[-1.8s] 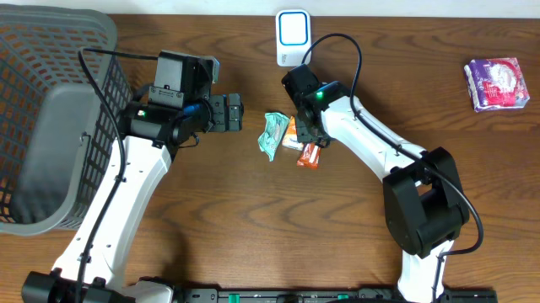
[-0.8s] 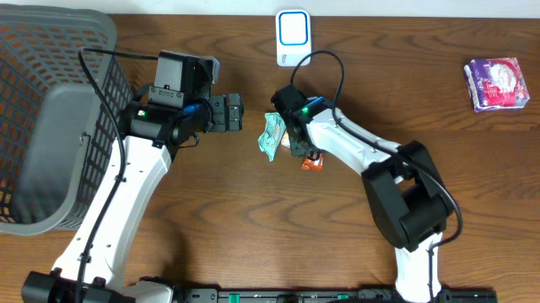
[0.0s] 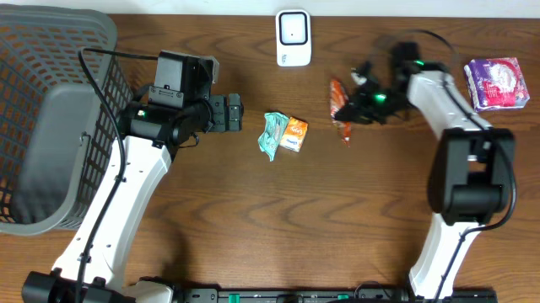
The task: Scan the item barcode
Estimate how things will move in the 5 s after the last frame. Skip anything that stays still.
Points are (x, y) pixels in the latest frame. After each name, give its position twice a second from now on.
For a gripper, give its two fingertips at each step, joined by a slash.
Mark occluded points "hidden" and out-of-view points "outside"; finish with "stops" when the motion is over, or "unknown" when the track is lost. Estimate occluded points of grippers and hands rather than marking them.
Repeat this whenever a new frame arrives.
red snack bar wrapper: (340, 111) (353, 132) (359, 141) (364, 143) (367, 145) (368, 146) (378, 125) (393, 89) (409, 53) hidden hidden
robot's right gripper: (338, 118)/(338, 118) (379, 135)/(385, 145) (352, 124)/(360, 125) (365, 141)/(367, 141) (363, 133)/(379, 135) (357, 143)/(374, 144) (344, 75)/(344, 75) (289, 28)/(289, 28) (394, 35)/(394, 35) (409, 69)/(447, 73) (298, 111)/(328, 114)

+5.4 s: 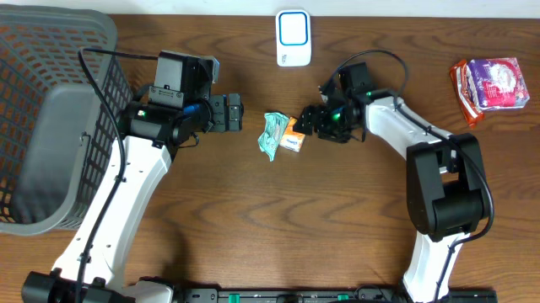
small orange tissue pack: (294, 135) (291, 137) (301, 117) (320, 64) hidden hidden hidden (445, 71) stops
teal wipes packet: (273, 135) (272, 135) (266, 132) (266, 132) (266, 132) (266, 132) (266, 132) (266, 132) (266, 132) (291, 133) (299, 128)
robot's right gripper: (293, 129)/(315, 135) (293, 141)/(293, 141) (307, 118)/(307, 118) (320, 75)/(320, 75) outside (341, 31)/(341, 31) (428, 80)/(460, 74) (294, 107)/(317, 107) (258, 117)/(285, 121) (306, 115)/(334, 116) (292, 107)/(319, 107)

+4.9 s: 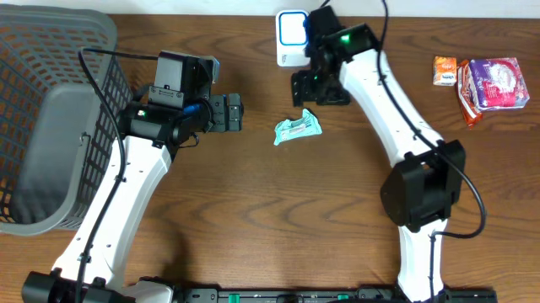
teal wipes packet: (299, 128) (299, 128) (293, 131) (289, 119) (293, 104) (301, 85) (302, 31) hidden (456, 107) stops
robot's right gripper: (296, 103)/(325, 102) (295, 120)/(316, 128) (296, 132)/(298, 133) (291, 112)/(292, 112) (297, 94)/(298, 94) (309, 77)/(310, 77) (314, 9)/(315, 9) (399, 49)/(400, 48) (437, 85)/(481, 84) (414, 66)/(461, 71) (412, 66)/(459, 71)

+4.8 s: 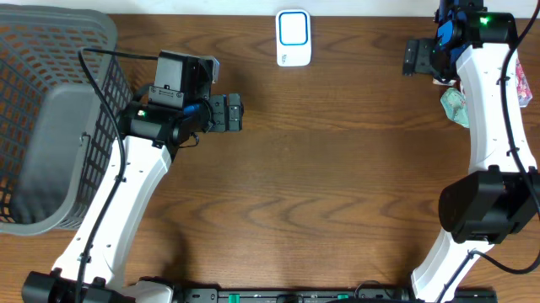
robot's right gripper: (412, 66)/(459, 71) (412, 66)/(459, 72) (412, 66)/(459, 72) (412, 66)/(459, 72) (412, 62)/(459, 68) (385, 63)/(426, 73) (320, 78)/(354, 87) (274, 114)/(314, 104) (372, 69)/(422, 71) (375, 102)/(421, 110) (398, 154)/(451, 162)

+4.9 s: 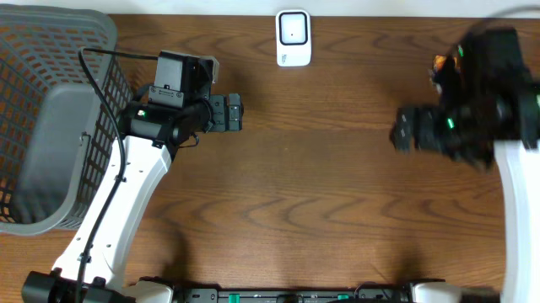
robot's left gripper: (200, 107)/(242, 109) (200, 107)/(242, 109) (200, 107)/(242, 109) (200, 107)/(242, 109) (200, 107)/(242, 109) (200, 107)/(242, 109) (200, 107)/(242, 109) (200, 107)/(242, 109) (200, 111)/(241, 113) (179, 151)/(221, 156) (157, 176)/(201, 181)
robot's right gripper: (393, 137)/(445, 145) (403, 171)/(458, 176) (425, 173)/(484, 177) (418, 193)/(470, 198) (403, 167)/(444, 171) (394, 171)/(439, 171) (385, 174)/(431, 169) stops

